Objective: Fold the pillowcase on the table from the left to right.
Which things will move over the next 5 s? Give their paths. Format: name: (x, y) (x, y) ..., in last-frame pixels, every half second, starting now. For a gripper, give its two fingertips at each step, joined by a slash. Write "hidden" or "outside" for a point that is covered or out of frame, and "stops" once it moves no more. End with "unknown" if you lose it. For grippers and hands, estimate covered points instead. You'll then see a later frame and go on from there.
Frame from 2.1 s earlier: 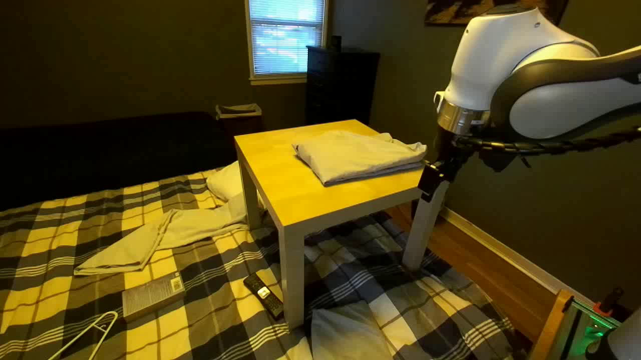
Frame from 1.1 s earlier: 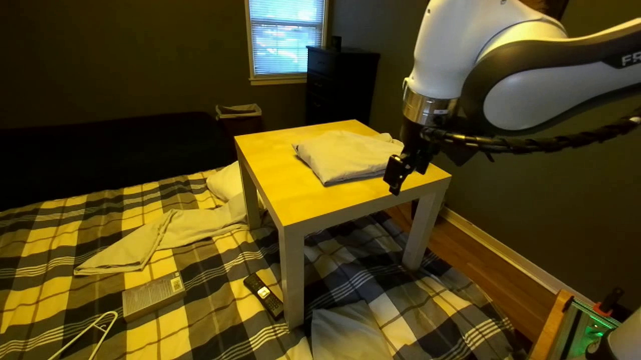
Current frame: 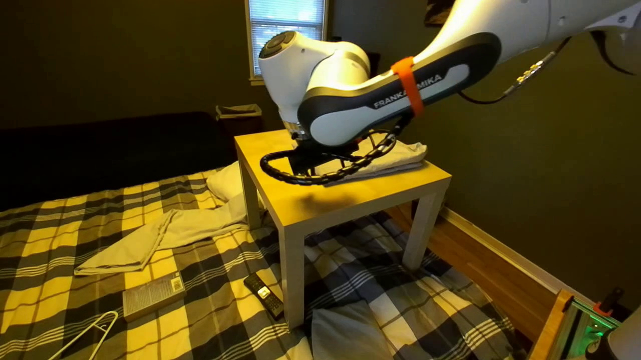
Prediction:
light grey pillowcase: (359, 156) (359, 156) (359, 156) (359, 156) (359, 156) (360, 156) (361, 158) (358, 163) (346, 167) (329, 167) (322, 160)
gripper: (342, 165)/(311, 177) (326, 150)/(300, 165) (325, 148)/(301, 164) (330, 148)/(306, 164) (334, 148)/(313, 167) (333, 148)/(315, 166) (328, 160)/(322, 167) (326, 173)/(324, 174) (307, 173)/(305, 174) (287, 154)/(284, 155) (290, 133)/(288, 132)

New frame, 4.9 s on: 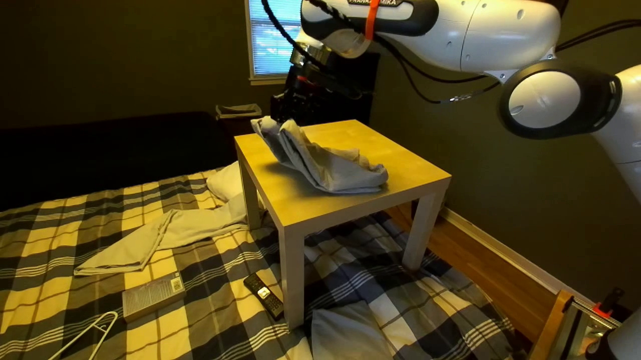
light grey pillowcase: (322, 162) (322, 156) (322, 156) (324, 151) (325, 151) (325, 152) (324, 154) (329, 157) (340, 164) (349, 171) (354, 178)
gripper: (286, 138)/(284, 138) (301, 127)/(299, 126) (299, 128)/(297, 126) (306, 117)/(305, 115) (308, 120)/(307, 119) (308, 123)/(306, 121) (303, 131)/(301, 131) (326, 128)/(323, 128) (350, 156)/(347, 156) (355, 159)/(353, 158) (360, 175)/(358, 174)

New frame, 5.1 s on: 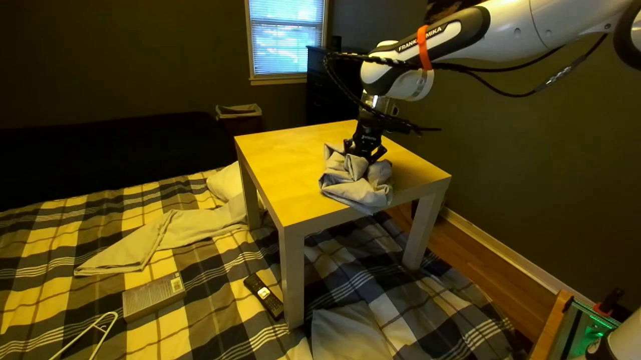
light grey pillowcase: (355, 179) (346, 168) (332, 159) (319, 152) (329, 152) (338, 153) (347, 154) (356, 156) (362, 155) stops
gripper: (360, 174)/(358, 174) (344, 166)/(341, 166) (321, 155)/(319, 155) (321, 137)/(319, 137) (327, 135)/(325, 135) (340, 140)/(339, 139) (357, 143)/(355, 142) (369, 156)/(368, 155) (376, 157)/(370, 156) (374, 128)/(358, 130) (375, 119)/(355, 122)

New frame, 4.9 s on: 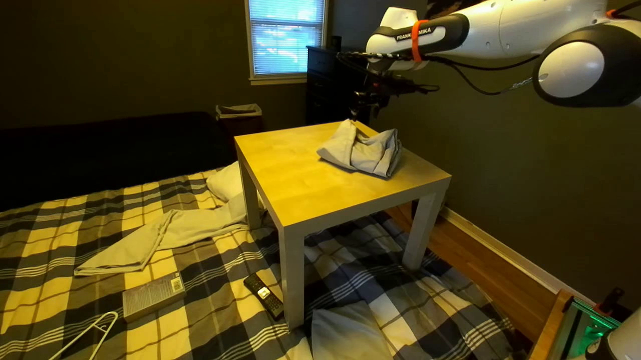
gripper: (374, 117)/(355, 120) (376, 122)/(351, 121) (362, 130)/(336, 125) (364, 128)/(338, 124) (373, 130)/(348, 126) (374, 143)/(350, 139) (374, 150)/(352, 146) (375, 150)/(352, 146) (381, 135)/(358, 132) (391, 130)/(367, 127) (398, 141)/(374, 140)

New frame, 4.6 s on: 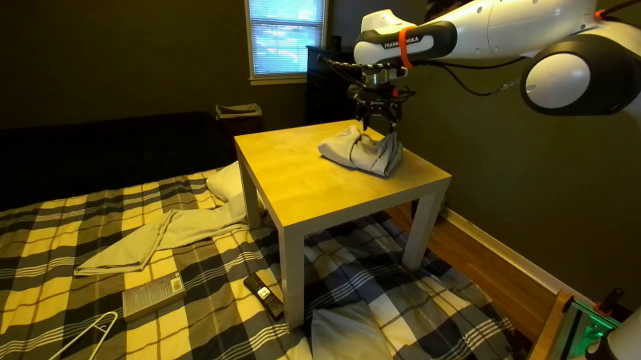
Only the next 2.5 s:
gripper: (392, 132)/(368, 130) (400, 143)/(375, 142) (398, 155)/(375, 154) (398, 156)/(373, 154) (395, 125)/(370, 121) (374, 106)/(348, 102)

